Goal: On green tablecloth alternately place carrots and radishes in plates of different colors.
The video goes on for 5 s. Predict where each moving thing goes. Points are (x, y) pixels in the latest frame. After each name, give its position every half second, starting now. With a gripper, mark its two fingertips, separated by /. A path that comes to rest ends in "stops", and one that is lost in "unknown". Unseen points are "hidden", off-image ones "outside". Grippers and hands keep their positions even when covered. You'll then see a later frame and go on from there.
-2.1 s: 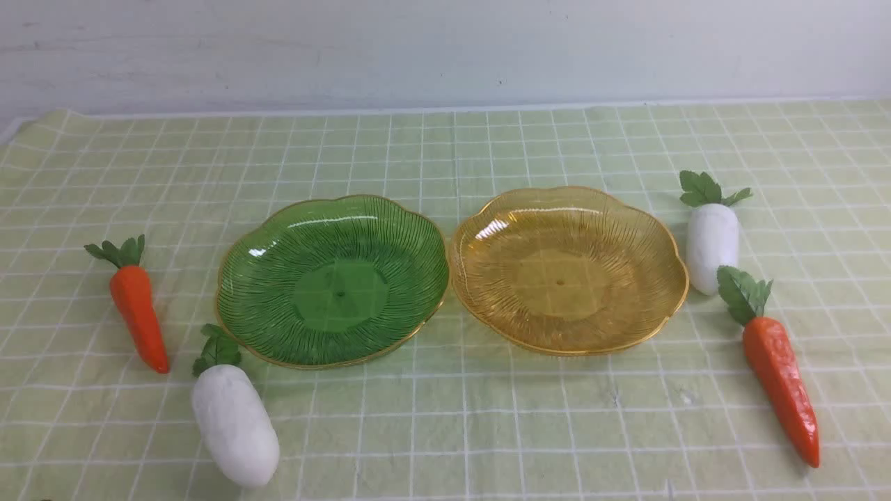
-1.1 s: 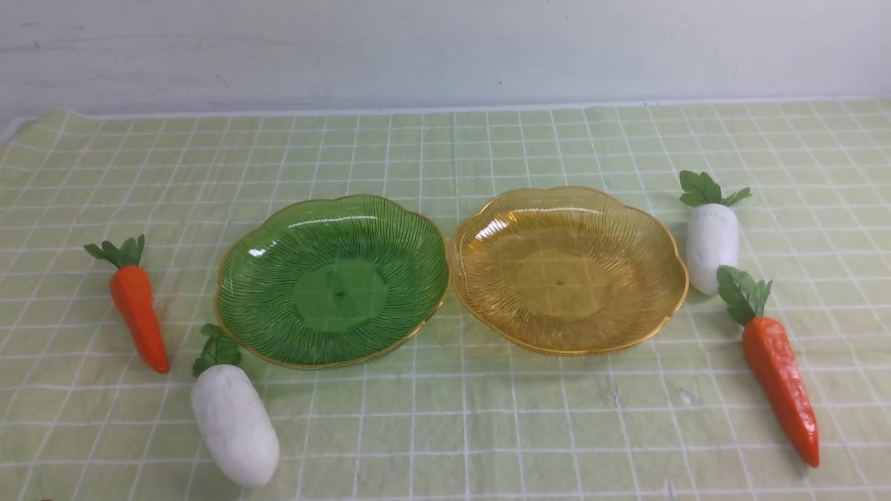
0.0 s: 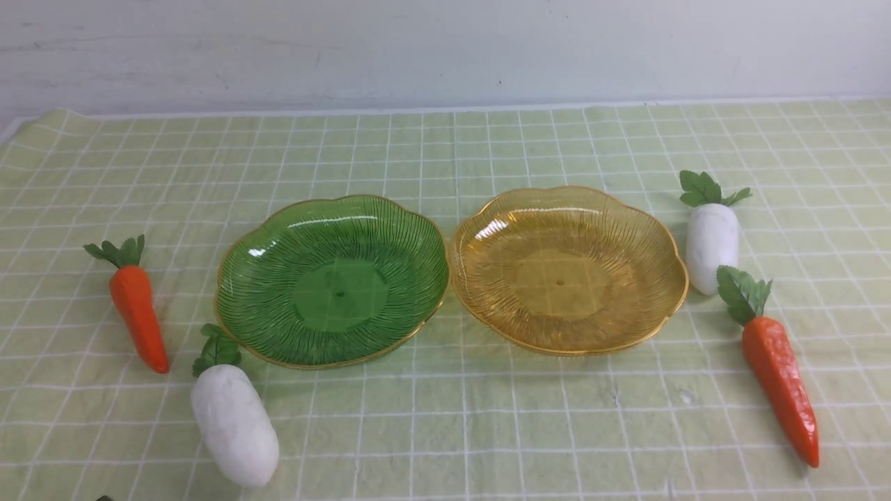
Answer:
white radish with green leaves: (713, 238) (713, 238) (713, 238) (713, 238) (713, 238) (718, 236) (743, 201) (719, 182) (620, 241) (594, 270) (594, 271)
robot's left gripper: outside (92, 457)/(92, 457) (129, 407)/(129, 407) outside outside outside outside outside outside outside (160, 438)/(215, 417)
robot's right gripper: outside outside outside (782, 280)/(788, 280) (740, 203)/(777, 204) (710, 220)/(765, 221) (717, 232)/(766, 231) (659, 177)/(709, 173) (592, 246)/(640, 233) (626, 209)/(665, 197) (707, 285)/(709, 284)

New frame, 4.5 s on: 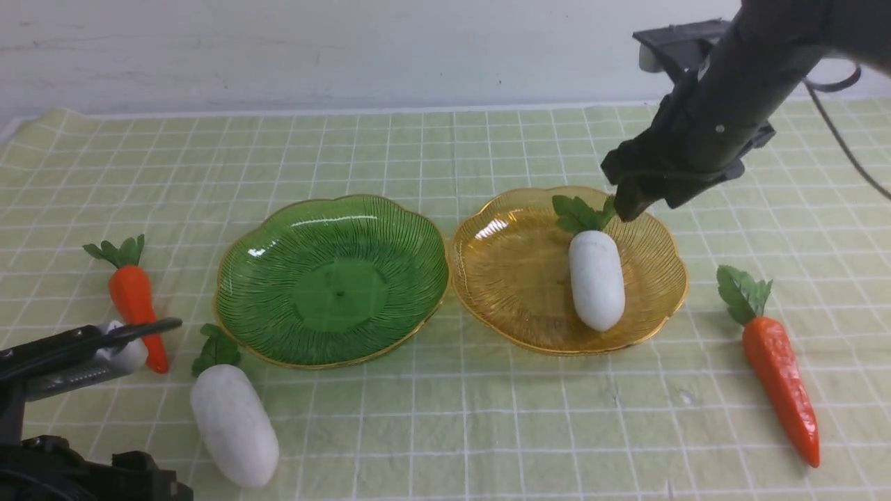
orange carrot with broad leaves: (774, 367) (774, 367) (774, 367) (772, 367) (770, 366) (758, 344) (732, 288) (690, 257) (622, 264) (554, 271) (514, 276)
white radish with green leaves: (232, 415) (235, 413) (237, 412) (237, 412) (237, 412) (237, 412) (237, 412) (234, 412) (228, 414) (222, 415) (200, 406)
robot's left gripper: outside (160, 438)/(215, 417) (191, 439)/(240, 411) (192, 430)/(242, 405) (192, 431)/(242, 406) (191, 431)/(241, 406) (191, 436)/(241, 412) (191, 439)/(242, 415) (191, 440)/(242, 415) (201, 431)/(249, 402) (207, 457)/(251, 434)
robot's right gripper: (626, 209)/(665, 197) (707, 285)/(709, 284) (725, 364)/(726, 364) (802, 313)/(804, 313) (775, 364)/(806, 362) (749, 387)/(786, 384) (756, 391)/(786, 388) (606, 239)/(632, 234) (574, 261)/(634, 245) (614, 267)/(651, 255) (618, 283)/(650, 273)

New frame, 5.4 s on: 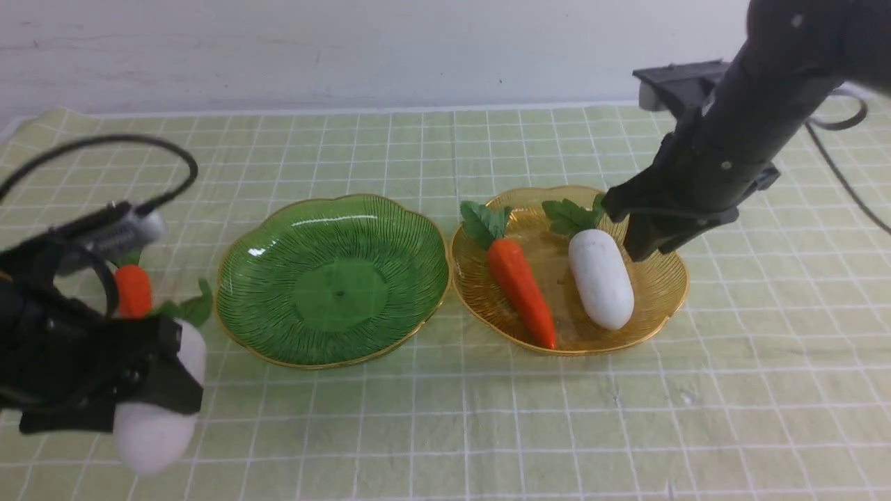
white radish with green leaves: (161, 385) (274, 324) (381, 278) (391, 274) (351, 278) (301, 281) (331, 280) stops
orange carrot with narrow leaves: (135, 303) (135, 303) (135, 303) (135, 303) (135, 303) (135, 303) (136, 308) (136, 308) (170, 287) (253, 235) (285, 276)
robot's left gripper: (135, 421)/(187, 404) (282, 257)/(325, 247) (329, 268)/(382, 247) (140, 264)/(191, 237) (116, 308)/(169, 285) (128, 325)/(163, 312) (136, 252)/(136, 252) (109, 286)/(147, 281) (110, 318)/(137, 316) (243, 248)/(266, 244) (267, 255)/(316, 252)
robot's right gripper: (636, 248)/(658, 242) (705, 313)/(727, 307) (735, 368)/(756, 359) (734, 367)/(755, 358) (720, 366)/(741, 358) (720, 366)/(741, 358) (720, 365)/(740, 357) (718, 361)/(738, 353) (714, 353)/(734, 345) (705, 348)/(724, 340) outside

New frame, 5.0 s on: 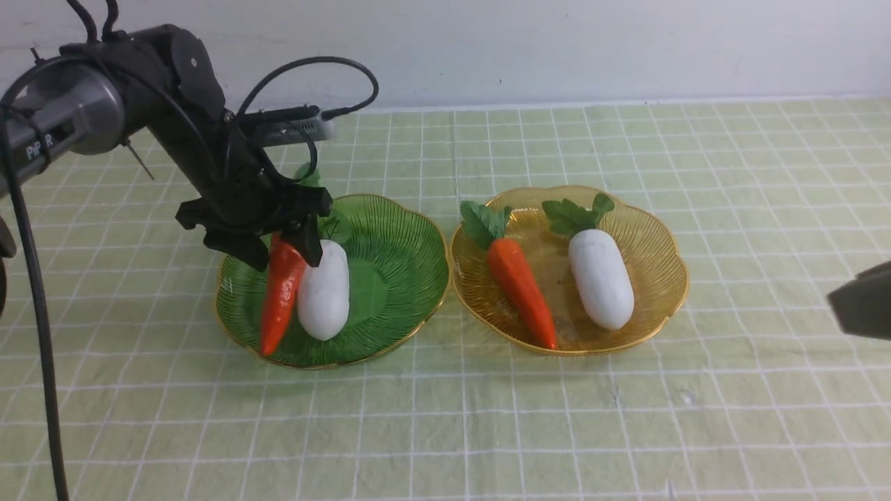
robot's left gripper: (267, 255)/(316, 252) (264, 220)/(313, 217) (266, 202)/(268, 202) (262, 186)/(262, 186) (251, 99)/(251, 99) (254, 33)/(254, 33) (161, 39)/(161, 39) (109, 357)/(109, 357) (50, 392)/(50, 392) outside outside

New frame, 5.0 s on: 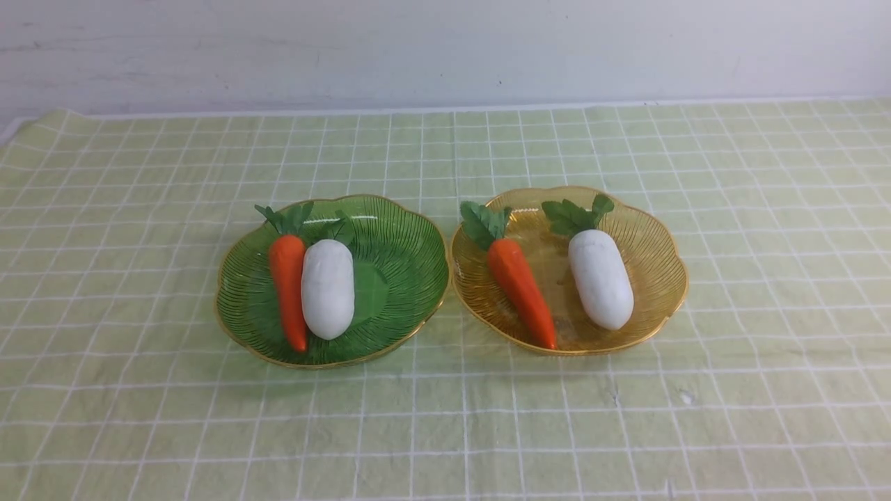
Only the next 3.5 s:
robot's left gripper: outside (21, 333)/(21, 333) (54, 474)/(54, 474) outside outside stops

